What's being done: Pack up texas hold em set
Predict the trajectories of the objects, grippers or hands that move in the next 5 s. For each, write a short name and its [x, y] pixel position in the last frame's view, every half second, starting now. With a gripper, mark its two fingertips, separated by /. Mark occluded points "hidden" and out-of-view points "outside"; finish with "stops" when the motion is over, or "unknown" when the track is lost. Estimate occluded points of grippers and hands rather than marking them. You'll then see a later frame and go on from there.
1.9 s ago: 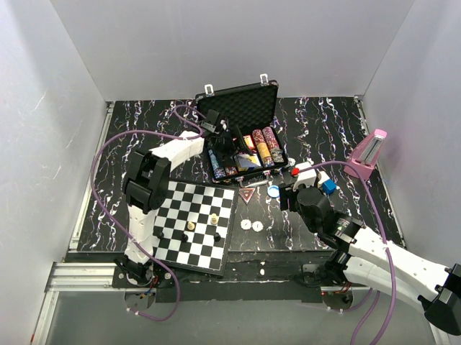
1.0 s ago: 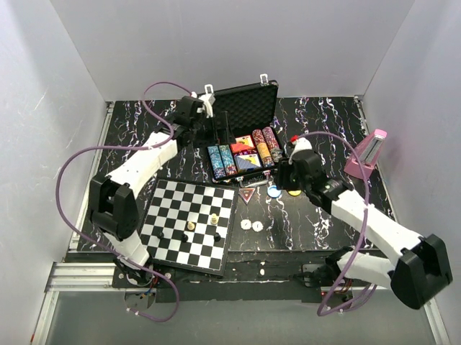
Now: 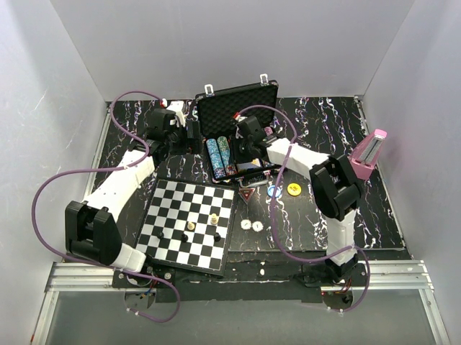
robot's right gripper: [230, 162]/[235, 161] [234, 164]/[241, 163] [246, 154]/[261, 152] [269, 189]/[283, 188] [267, 191]/[281, 190] [268, 192]/[279, 192] [271, 187]/[276, 187] [289, 173]/[304, 175] [285, 188]/[302, 189] [285, 191]/[301, 192] [288, 190]/[301, 191]

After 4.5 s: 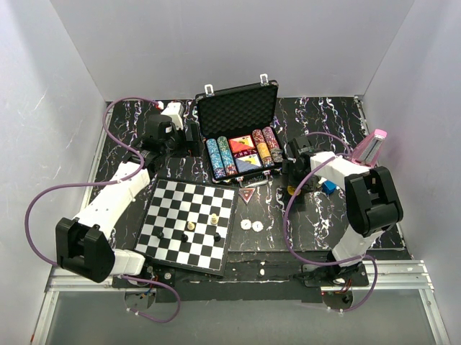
yellow round blind button: [294, 189] [295, 188] [297, 188] [298, 187] [299, 187] [299, 187] [293, 192] [284, 195] [281, 196] hidden hidden
robot's left gripper: [179, 145]/[204, 145] [179, 145]/[204, 145] [179, 145]/[204, 145] [179, 145]/[204, 145] [213, 158]/[237, 163] [222, 166]/[245, 171] [221, 164]/[245, 170] [233, 168]/[256, 174] [260, 185]/[281, 196] [269, 187]/[287, 203] [278, 191]/[288, 203]
robot's right gripper: [285, 191]/[301, 192] [288, 190]/[300, 191] [288, 190]/[300, 191] [282, 184]/[288, 184] [299, 168]/[314, 172] [296, 172]/[305, 174] [291, 186]/[301, 188] [282, 195]/[295, 197] [305, 164]/[318, 169] [313, 162]/[326, 168] [314, 164]/[327, 171]

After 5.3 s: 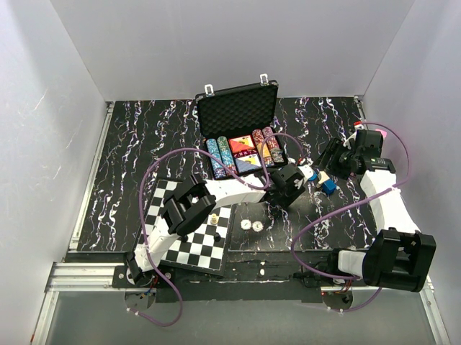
robot's left gripper: [279, 193]/[287, 202] [270, 187]/[278, 195] [251, 146]/[261, 152] [244, 137]/[253, 142] [239, 135]/[256, 145] [252, 135]/[269, 147] [298, 160]/[310, 179] [299, 165]/[311, 182] [303, 166]/[314, 182] [305, 168]/[316, 183] [306, 171]/[313, 180]
robot's right gripper: [314, 163]/[327, 170] [316, 162]/[329, 168] [316, 162]/[329, 169] [315, 169]/[328, 175] [315, 170]/[328, 176] [320, 165]/[334, 171] stops

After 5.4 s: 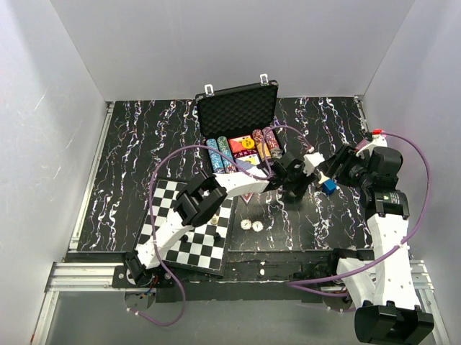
robot's left gripper: [298, 180]/[305, 189] [277, 195]/[285, 204] [268, 197]/[277, 206] [269, 198]/[277, 206] [265, 195]/[273, 204] [255, 161]/[265, 169] [232, 138]/[242, 144] [232, 141]/[241, 146] [228, 137]/[244, 147] [218, 138]/[240, 149] [206, 174]/[229, 184]
robot's right gripper: [321, 163]/[335, 169] [321, 163]/[335, 169] [321, 163]/[335, 168] [321, 163]/[335, 168] [321, 163]/[335, 168] [321, 163]/[335, 168] [321, 163]/[336, 168] [321, 165]/[336, 170] [322, 165]/[336, 170] [312, 169]/[326, 173] [272, 193]/[288, 192]

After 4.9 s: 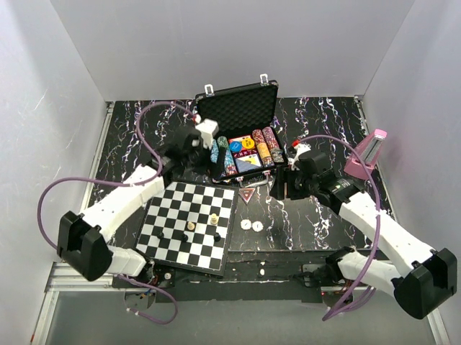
chessboard: [189, 224] [189, 224] [188, 224] [180, 223] [173, 222] stops
cream chess piece: [191, 226] [191, 226] [190, 226] [182, 225] hidden hidden hidden hidden hidden [175, 224] [175, 224]
black chess piece: [217, 236] [217, 236] [216, 236] [208, 235] [201, 234] stops
black chess piece: [184, 237] [184, 237] [183, 237] [175, 236] [169, 234] stops
robot's left gripper: [201, 161]/[225, 171] [236, 204]/[255, 214] [241, 206]/[262, 216] [229, 203]/[252, 213] [229, 201]/[251, 211] [238, 212]/[251, 226] [239, 218]/[251, 232] [242, 220]/[251, 231] [245, 220]/[252, 227] [243, 215]/[250, 223] [246, 186]/[253, 192]
robot's right gripper: [271, 192]/[286, 190] [272, 189]/[289, 189] [274, 190]/[290, 191] [274, 190]/[290, 191] [270, 191]/[285, 192] [271, 190]/[286, 192] [273, 188]/[288, 190] [275, 189]/[290, 191] [277, 188]/[293, 190] stops

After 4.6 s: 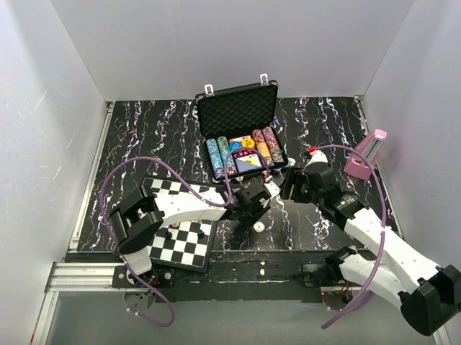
robot's left gripper: [244, 212]/[251, 219] [247, 176]/[255, 181] [248, 160]/[256, 166] [249, 154]/[257, 160] [251, 154]/[258, 159] [251, 153]/[258, 159] [252, 153]/[259, 158] [251, 151]/[261, 159] [231, 141]/[251, 155] [210, 142]/[234, 155] [208, 144]/[232, 155]
robot's right gripper: [278, 188]/[294, 190] [280, 187]/[296, 189] [284, 168]/[294, 172] [272, 138]/[277, 141] [261, 152]/[266, 155] [257, 153]/[261, 156] [254, 155]/[258, 158] [255, 156]/[255, 156] [275, 147]/[275, 147] [288, 150]/[288, 150] [284, 156]/[284, 156]

